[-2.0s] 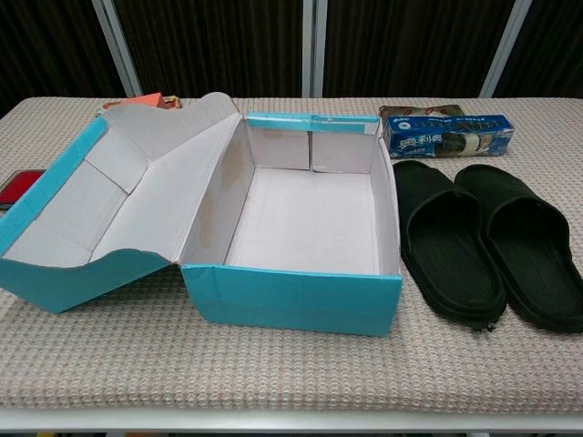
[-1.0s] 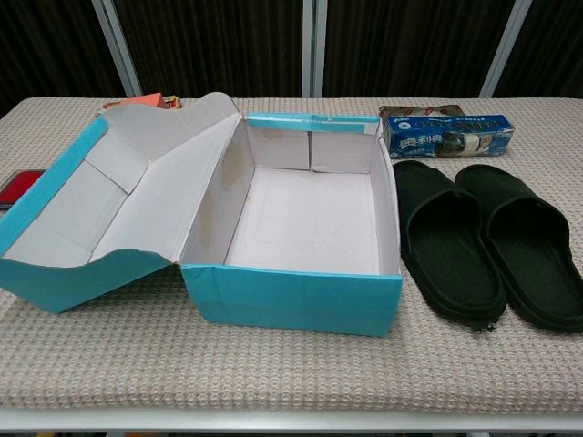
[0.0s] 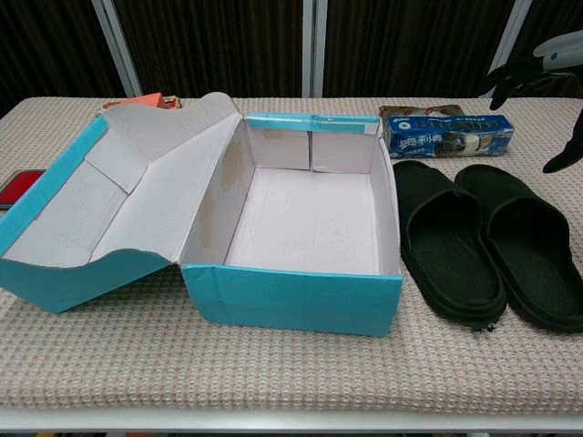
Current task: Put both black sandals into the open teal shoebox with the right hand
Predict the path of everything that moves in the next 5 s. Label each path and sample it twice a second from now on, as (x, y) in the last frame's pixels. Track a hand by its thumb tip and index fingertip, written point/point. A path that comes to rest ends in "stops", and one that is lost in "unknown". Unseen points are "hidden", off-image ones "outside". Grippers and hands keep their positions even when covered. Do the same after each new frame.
black sandal: (447, 242) (447, 242) (447, 242) (447, 242) (443, 238) (442, 239) (442, 239) (442, 239) (446, 222) (453, 150) (442, 64)
right robot hand: (546, 169)/(478, 92) (505, 177)/(445, 117) (464, 185)/(411, 137) (445, 194)/(395, 149) (435, 194)/(393, 156) (441, 196)/(401, 161) (445, 198)/(405, 162) (447, 196)/(414, 164) (456, 182)/(422, 146) (467, 126)/(428, 82) outside

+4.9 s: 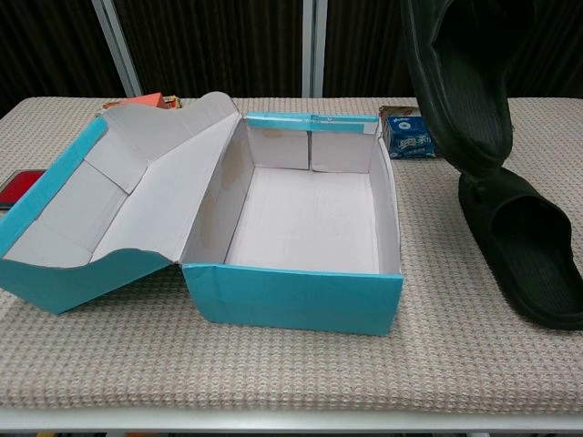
black sandal: (466, 56) (344, 95) (242, 130) (212, 135) (226, 155) (248, 168) (267, 177) (271, 186) (267, 201) (268, 212) (271, 216)
teal shoebox with hinged lid: (220, 217) (220, 217) (220, 217) (220, 217) (220, 218) (219, 219) (219, 223) (219, 230) (219, 240) (220, 247) (221, 249)
right robot hand: outside (387, 50)/(381, 7) (288, 103)/(277, 41) (260, 112)/(250, 56) (271, 140)/(262, 86) (291, 163)/(275, 109) (302, 179)/(282, 118) (300, 186)/(274, 119) (290, 194)/(262, 143) (296, 198)/(261, 137) (321, 155)/(290, 83)

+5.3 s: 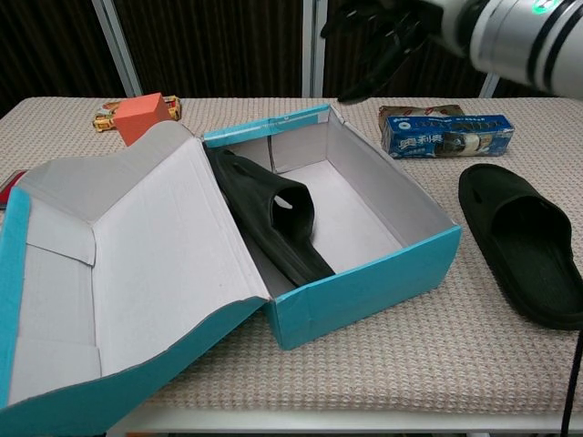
black sandal: (527, 244) (527, 244) (527, 244) (527, 244) (527, 244) (527, 244) (527, 244) (529, 248) (528, 249) (518, 239) (507, 226)
right robot hand: (340, 100)/(322, 35) (496, 94)/(461, 29) (561, 174)/(494, 95) (555, 203)/(490, 134) (550, 208)/(483, 147) (538, 209)/(476, 152) (533, 209)/(476, 160) (531, 211)/(480, 170) (527, 207)/(480, 170) (519, 196)/(477, 159) (517, 184)/(475, 146)

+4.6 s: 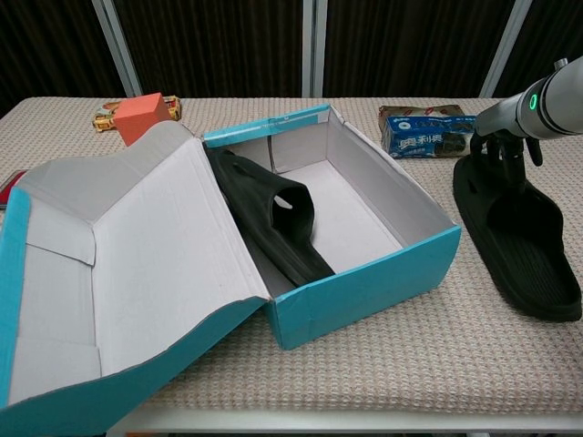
black sandal: (271, 216) (271, 216) (271, 216) (271, 216) (271, 216) (271, 216) (271, 216) (271, 216) (274, 218) (278, 220) (285, 226)
black sandal: (516, 236) (505, 223) (493, 127) (469, 56) (404, 88) (353, 126) (348, 152) (350, 161) (354, 168) (360, 174) (372, 182)
teal shoebox with hinged lid: (221, 249) (221, 249) (221, 249) (221, 249) (221, 249) (221, 249) (221, 249) (223, 250) (225, 252) (229, 254) (237, 262)
right robot hand: (517, 193)/(475, 157) (516, 182)/(475, 144) outside outside (433, 35)/(397, 6) (377, 79)/(324, 39) (369, 106)/(314, 73) (367, 119)/(312, 88) (371, 127)/(313, 96) (378, 137)/(318, 101) (386, 149)/(324, 109)

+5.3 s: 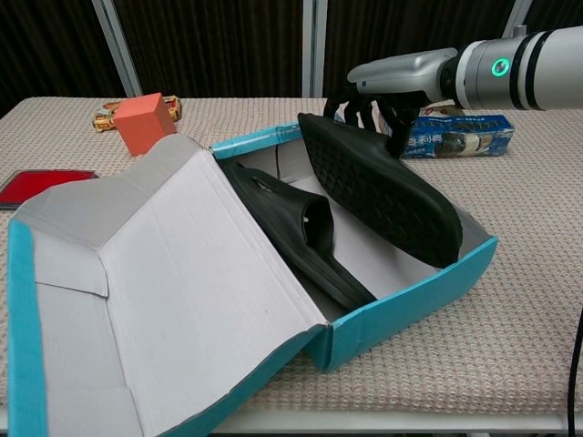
black sandal: (294, 233) (309, 241) stops
black sandal: (382, 188) (399, 196) (402, 197) (402, 197) (402, 198) (402, 204) (398, 210) (396, 210) stops
teal shoebox with hinged lid: (246, 269) (260, 275) (262, 275) stops
right robot hand: (392, 157)/(328, 117) (415, 158)/(344, 121) (414, 142)/(338, 66) (408, 107)/(332, 22) (407, 98)/(332, 69) (428, 185)/(360, 160) (431, 189)/(366, 170) (420, 157)/(353, 134) (388, 140)/(334, 120) (385, 142)/(340, 121) (438, 75)/(382, 37)

